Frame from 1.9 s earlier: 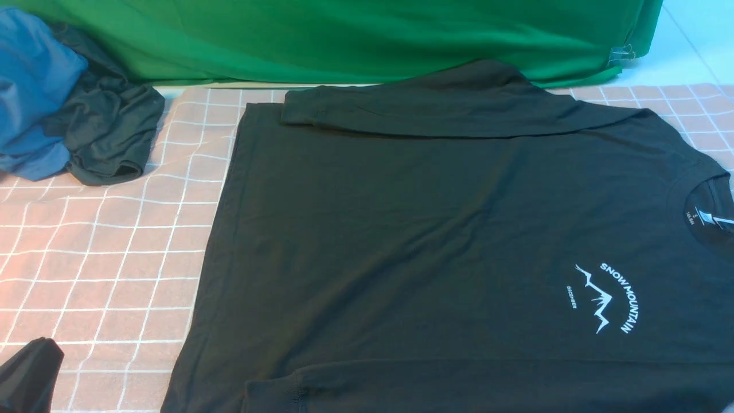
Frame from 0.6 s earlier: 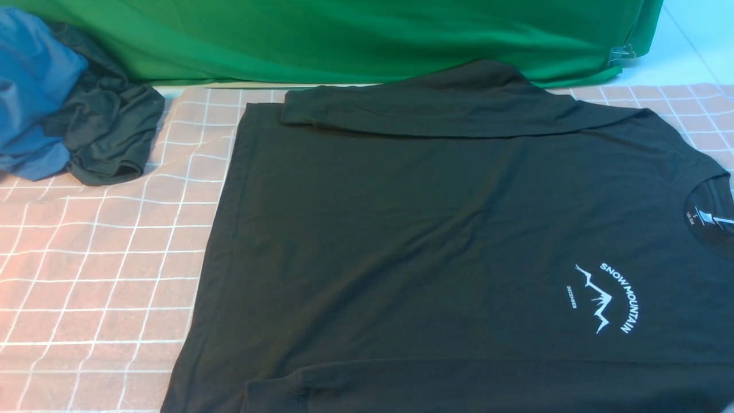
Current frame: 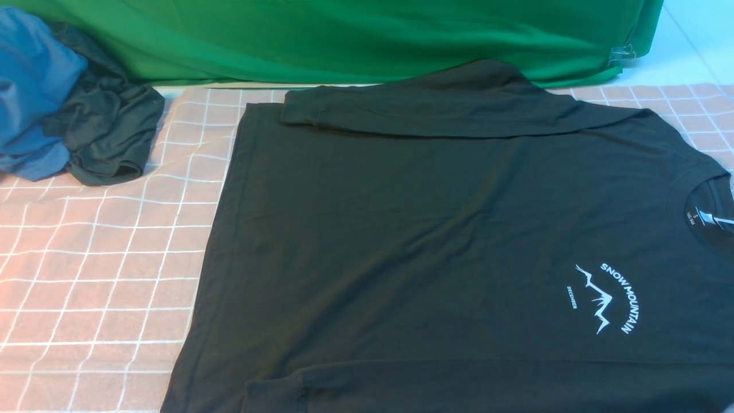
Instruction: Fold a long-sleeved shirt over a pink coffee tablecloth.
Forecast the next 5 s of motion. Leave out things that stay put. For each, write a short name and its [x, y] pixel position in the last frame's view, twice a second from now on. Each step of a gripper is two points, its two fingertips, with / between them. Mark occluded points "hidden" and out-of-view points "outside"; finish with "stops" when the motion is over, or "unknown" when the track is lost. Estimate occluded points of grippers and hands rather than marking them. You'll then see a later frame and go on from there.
dark long-sleeved shirt: [456, 252] [456, 252] [456, 252] [456, 252] [456, 252] [456, 252] [456, 252] [456, 252] [456, 251] [454, 246] [449, 238]
robot's left gripper: outside [91, 245]/[93, 245] [245, 377]/[246, 377] [247, 369]/[273, 377] [249, 373]/[293, 385] [269, 400]/[274, 401] [278, 353]/[283, 353] [282, 340]/[286, 340] [279, 309]/[283, 309] [267, 179]/[272, 179] [282, 154]/[286, 155]
robot's right gripper: outside outside [697, 262]/[701, 261] [693, 252]/[697, 251] [693, 252]/[697, 251] [693, 250]/[697, 249] [694, 239]/[698, 238] [695, 230]/[699, 229] stops

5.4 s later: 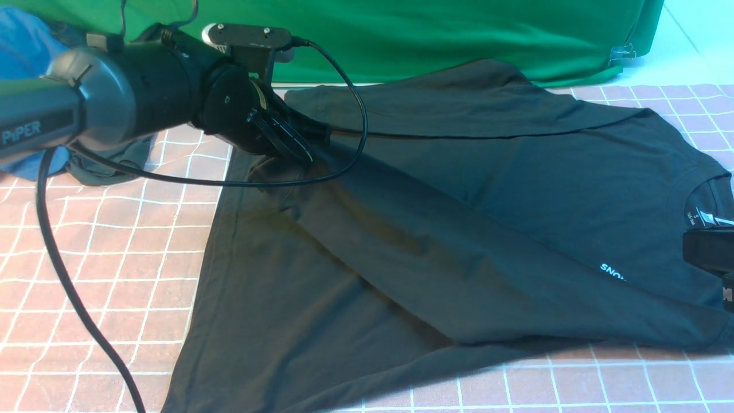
robot's left gripper: [286, 139]/[290, 139] [294, 139]/[298, 140] [269, 111]/[300, 109] [274, 81]/[297, 68] [278, 110]/[301, 102] [292, 114]/[294, 113] [277, 79]/[280, 79] [281, 97]/[283, 96] [273, 184]/[275, 184] [267, 241]/[270, 241] [249, 258]/[280, 254]

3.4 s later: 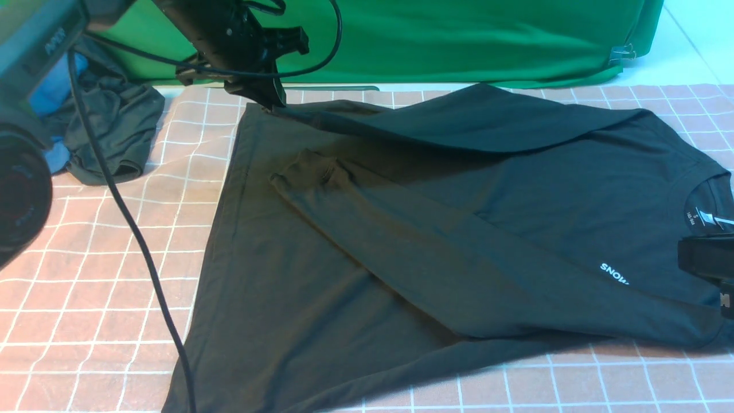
robot's left gripper: [277, 100]/[280, 99] [278, 156]/[281, 156] [267, 233]/[270, 233] [256, 249]/[278, 247] [206, 374]/[242, 369] [266, 374]/[302, 374] [287, 367]/[322, 369] [296, 352]/[330, 354] [294, 355]/[329, 357] [295, 354]/[329, 356] [298, 348]/[332, 351]
robot's right gripper: [689, 235]/[696, 234] [688, 236]/[696, 235] [687, 237]/[697, 236] [688, 238]/[697, 236] [686, 248]/[695, 246] [707, 287]/[711, 286] [716, 295]/outside [709, 309]/[716, 309] [707, 229]/[713, 229] [689, 201]/[726, 203] [565, 280]/[600, 272]

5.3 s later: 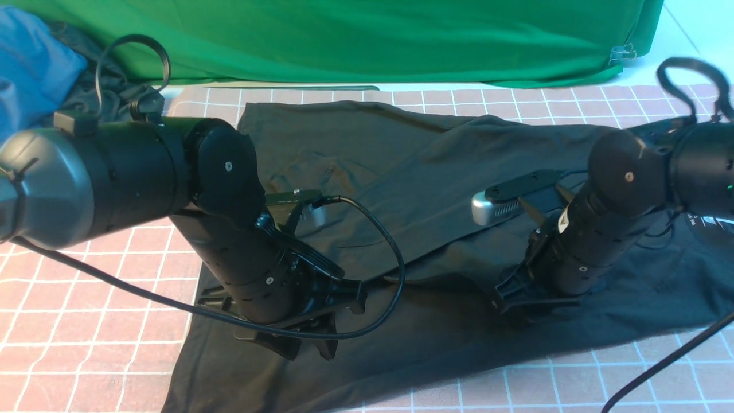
robot's right gripper: [500, 308]/[536, 294] [518, 320]/[523, 318] [557, 343]/[563, 341] [572, 387]/[594, 381] [678, 257]/[715, 253] [671, 262]/[719, 263] [696, 277]/[700, 277] [682, 272]/[719, 272] [689, 279]/[696, 279] [732, 291]/outside [673, 271]/[717, 270]

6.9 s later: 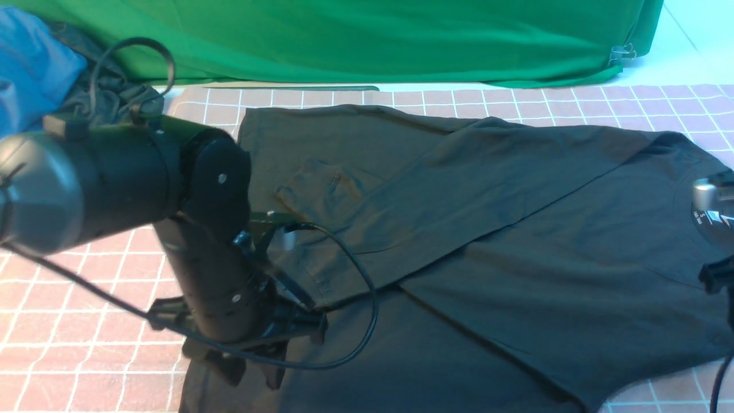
dark long-sleeved shirt: [452, 262] [452, 262] [452, 262] [451, 262] [448, 264] [445, 266] [447, 264] [455, 253] [458, 226] [458, 190] [461, 183]
robot's left gripper: [243, 371]/[278, 377] outside outside/[202, 412] outside [161, 410]/[165, 410] [159, 408]/[162, 408] [165, 401]/[169, 400] [167, 374]/[171, 374] [159, 237]/[162, 236] [187, 128]/[190, 127] [223, 120]/[225, 119]
robot's right gripper: [733, 322]/outside [705, 306]/outside [702, 300]/outside [699, 301]/outside [707, 301]/outside [718, 333]/outside [715, 333]/[730, 334] outside outside [683, 149]/[687, 149] [650, 123]/[659, 124]

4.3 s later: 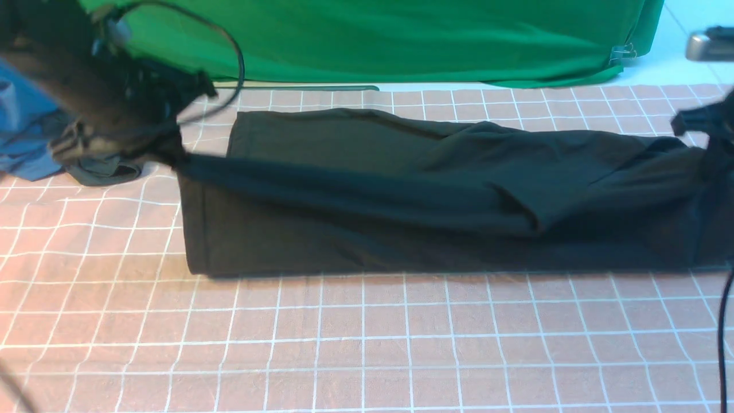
dark long-sleeved shirt: [456, 197] [460, 185] [461, 182] [461, 182] [461, 182] [461, 182] [461, 180] stops
robot's left gripper: [173, 155]/[176, 153] [217, 115]/[219, 113] [223, 124]/[225, 123] [229, 129]/[231, 128] [245, 136]/[247, 135] [246, 134]/[249, 133] [240, 135]/[242, 134] [227, 118]/[229, 116] [228, 96]/[230, 94] [221, 103]/[240, 86] [226, 160]/[227, 159]
robot's right gripper: [703, 165]/[707, 165] [657, 131]/[661, 132] [624, 113]/[659, 117] [504, 142]/[528, 118] [526, 182]/[547, 155] [510, 185]/[527, 153] [493, 151]/[496, 146] [503, 116]/[507, 112] [503, 118]/[508, 115] [496, 102]/[513, 90] [542, 60]/[545, 59]

